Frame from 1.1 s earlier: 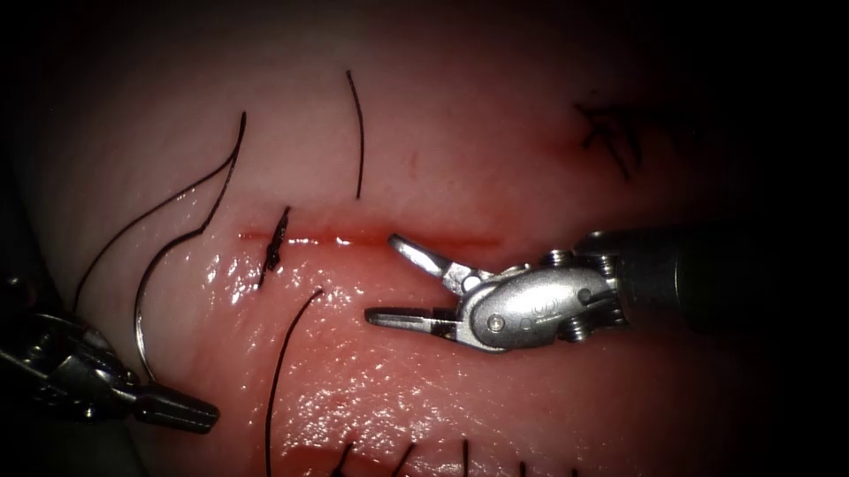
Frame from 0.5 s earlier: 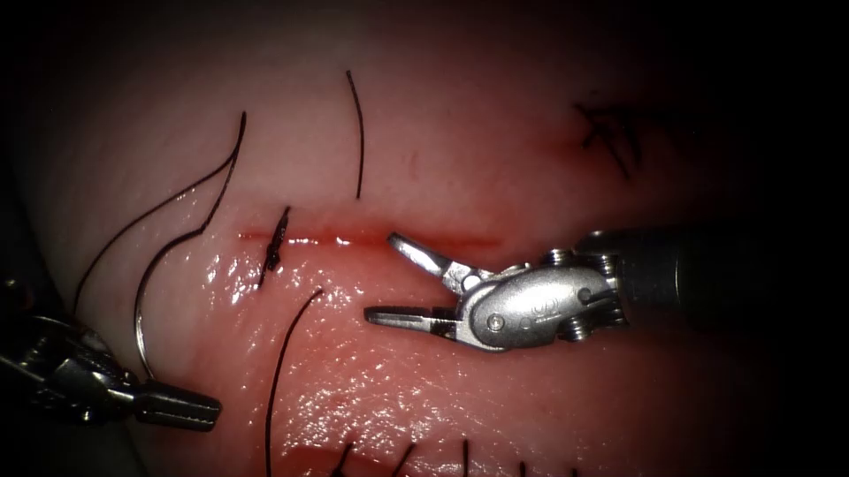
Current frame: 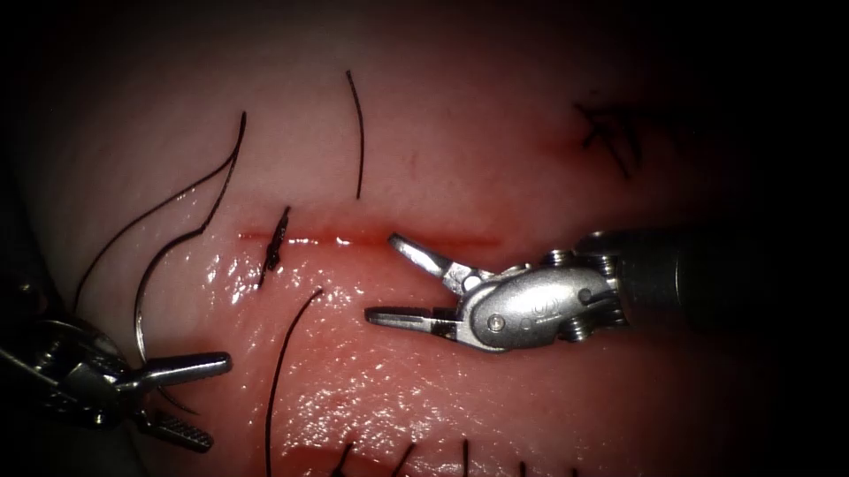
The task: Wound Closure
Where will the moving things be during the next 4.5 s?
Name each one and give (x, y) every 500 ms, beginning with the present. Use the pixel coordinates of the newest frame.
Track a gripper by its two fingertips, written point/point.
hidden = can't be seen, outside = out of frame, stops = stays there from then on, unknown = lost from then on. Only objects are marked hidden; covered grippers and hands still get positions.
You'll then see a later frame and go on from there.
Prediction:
black suture thread: (283, 347) (283, 347) (281, 347) (278, 347) (281, 342) (307, 327) (325, 323) stops
left gripper: (231, 360)/(211, 444) (263, 379)/(247, 471) (288, 395)/(276, 465) (312, 410)/(303, 450) (338, 412)/(332, 429) (372, 377)/(365, 394) (390, 363)/(383, 380) stops
right gripper: (390, 238)/(366, 315) (393, 238)/(367, 314) (398, 237)/(372, 313) (402, 236)/(378, 311) (402, 237)/(381, 312) (368, 242)/(359, 317) (324, 246)/(326, 319) (295, 255)/(298, 326) (282, 269)/(284, 324) (278, 286)/(279, 315)

